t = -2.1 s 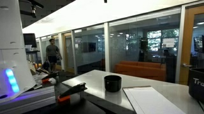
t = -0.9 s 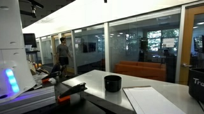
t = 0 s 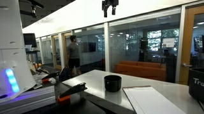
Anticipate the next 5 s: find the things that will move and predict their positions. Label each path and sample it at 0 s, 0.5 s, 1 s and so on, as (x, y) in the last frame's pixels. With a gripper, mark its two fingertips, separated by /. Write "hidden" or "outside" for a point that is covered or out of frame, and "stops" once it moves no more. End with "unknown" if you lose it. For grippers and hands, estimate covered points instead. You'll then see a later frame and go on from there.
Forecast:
gripper: (114, 15)/(106, 17) (117, 28)/(109, 29) (119, 41)/(113, 41) (119, 52)/(113, 51) (116, 60)/(111, 58) (115, 61)/(109, 60) (114, 62)/(109, 60) (111, 70)/(106, 68) (110, 77)/(105, 74) (115, 79)/(109, 76) (115, 77)/(109, 75)

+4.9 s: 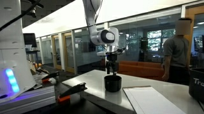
gripper: (115, 76)/(109, 74) (116, 81)/(110, 79) (114, 83)/(110, 81) (112, 85)/(109, 84) (110, 85)/(110, 84) (112, 85)/(110, 84) (115, 88)/(108, 85) (114, 88)/(108, 86) (111, 89)/(109, 88) (113, 82)/(111, 81) (114, 67)/(113, 67)

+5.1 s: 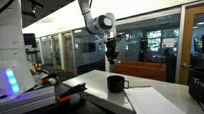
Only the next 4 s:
black and white marker: (114, 61) (106, 66) (97, 72) (98, 77) (100, 82) stops
gripper: (113, 64)/(111, 64) (98, 67)/(96, 67) (96, 75)/(94, 75) (98, 80)/(96, 79) (99, 84)/(97, 84) (102, 83)/(96, 82) (105, 77)/(96, 75) (106, 66)/(98, 66) (107, 62)/(100, 62)

